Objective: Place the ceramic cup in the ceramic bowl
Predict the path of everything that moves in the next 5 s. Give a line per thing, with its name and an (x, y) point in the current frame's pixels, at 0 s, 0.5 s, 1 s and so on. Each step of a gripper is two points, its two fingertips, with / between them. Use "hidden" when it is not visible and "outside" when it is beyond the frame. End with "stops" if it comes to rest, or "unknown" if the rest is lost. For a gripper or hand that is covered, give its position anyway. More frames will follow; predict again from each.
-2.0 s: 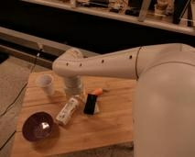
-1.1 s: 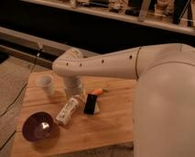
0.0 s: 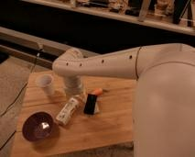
robot's right gripper: (68, 104)/(87, 102) (68, 104)/(87, 102) (68, 103)/(87, 101) (61, 96)/(79, 94) (52, 85)/(70, 84) (47, 81)/(65, 79) (42, 84)/(60, 81) (43, 87)/(60, 84) (46, 87)/(60, 84) (52, 86)/(55, 85) (53, 86)/(54, 86)

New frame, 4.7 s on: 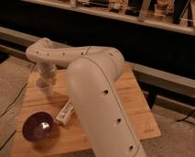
white cup: (45, 86) (44, 87) (44, 87) (40, 95) (37, 106) (33, 115) (31, 119) (32, 122) (34, 124) stops
robot's right gripper: (53, 86)/(54, 85) (53, 86)/(54, 85) (52, 85)/(53, 85) (50, 90)/(51, 90) (47, 102)/(48, 101) (43, 110)/(45, 110) (40, 114)/(41, 113) (40, 117)/(42, 116) (42, 119)/(44, 118) (38, 122)/(47, 115) (31, 125)/(53, 111)

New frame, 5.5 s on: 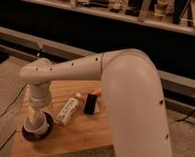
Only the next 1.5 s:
robot's right gripper: (31, 126)/(53, 112) (30, 124)/(52, 110) (28, 113)/(51, 101) (28, 112)/(52, 100)

